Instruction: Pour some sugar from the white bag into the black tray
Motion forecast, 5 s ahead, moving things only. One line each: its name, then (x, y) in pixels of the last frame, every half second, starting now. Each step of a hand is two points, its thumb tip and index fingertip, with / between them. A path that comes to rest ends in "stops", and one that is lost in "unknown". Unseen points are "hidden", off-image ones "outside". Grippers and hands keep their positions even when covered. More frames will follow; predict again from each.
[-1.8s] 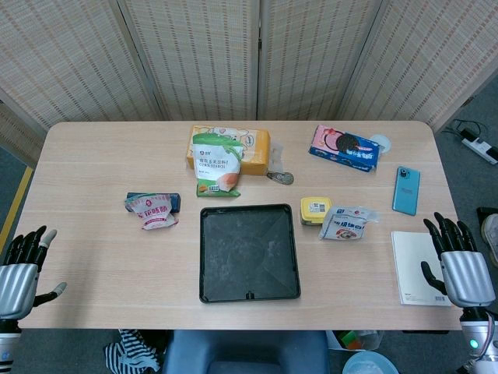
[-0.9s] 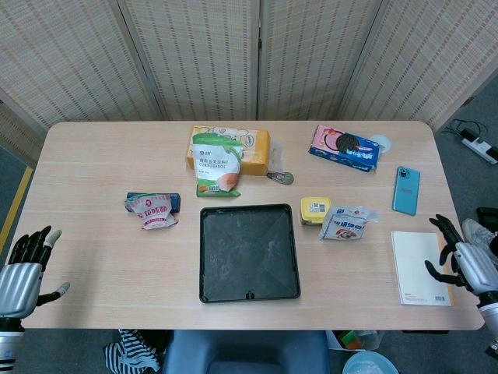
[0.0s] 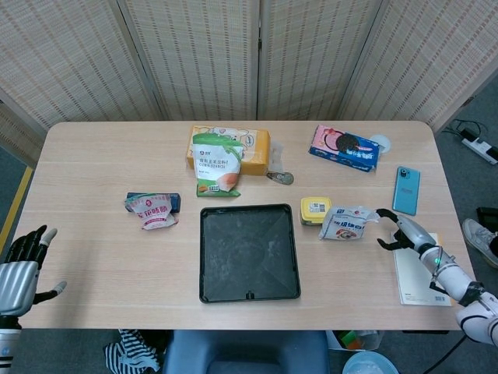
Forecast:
white sugar bag: (346, 223) (346, 223) (344, 225) (353, 235) (367, 245) (371, 258) (371, 272) (370, 283) (364, 290) (360, 294) (360, 294)
right robot hand: (378, 239)/(377, 211) (363, 239)/(364, 215) (357, 237)/(360, 217) (373, 243)/(376, 228) (393, 249)/(395, 238) (393, 260)/(396, 250) (391, 277)/(390, 264) (392, 291)/(386, 275) (391, 293)/(381, 272) (403, 291)/(380, 254) (398, 280)/(367, 248)

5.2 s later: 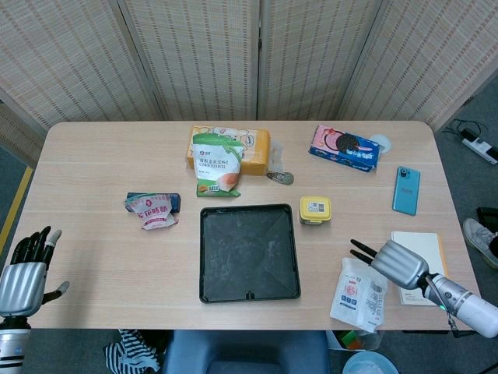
white sugar bag: (360, 294) (360, 294) (360, 294) (355, 294) (352, 294) (353, 285) (349, 256) (312, 232) (277, 233) (277, 230) (298, 226)
right robot hand: (382, 277)/(350, 251) (402, 297)/(359, 267) (384, 298)/(340, 273) (378, 297)/(334, 272) (372, 295)/(337, 275) (369, 288)/(346, 266) (361, 262)/(346, 238) (328, 236)/(311, 213) (292, 236)/(273, 216) (291, 235)/(274, 212) (310, 233)/(298, 206)

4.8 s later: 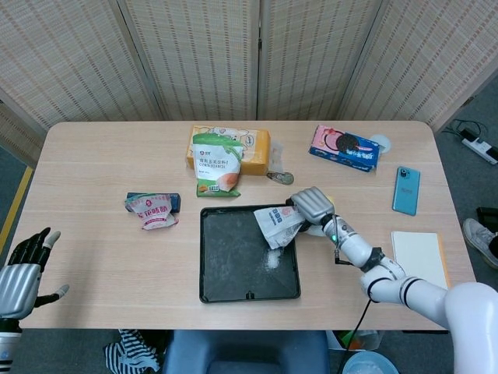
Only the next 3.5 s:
white sugar bag: (287, 224) (314, 229) (341, 237) (360, 253) (353, 258) (353, 260) (351, 264) (351, 264)
left robot hand: (68, 286)/(59, 232) (70, 285)/(63, 232) (72, 285)/(67, 232) (76, 285)/(71, 232) (73, 287)/(67, 234) stops
right robot hand: (300, 230)/(287, 205) (326, 237)/(315, 209) (352, 247)/(343, 216) (370, 264)/(361, 234) (362, 268)/(350, 236) (366, 271)/(345, 225) (383, 270)/(364, 222) (414, 260)/(412, 208)

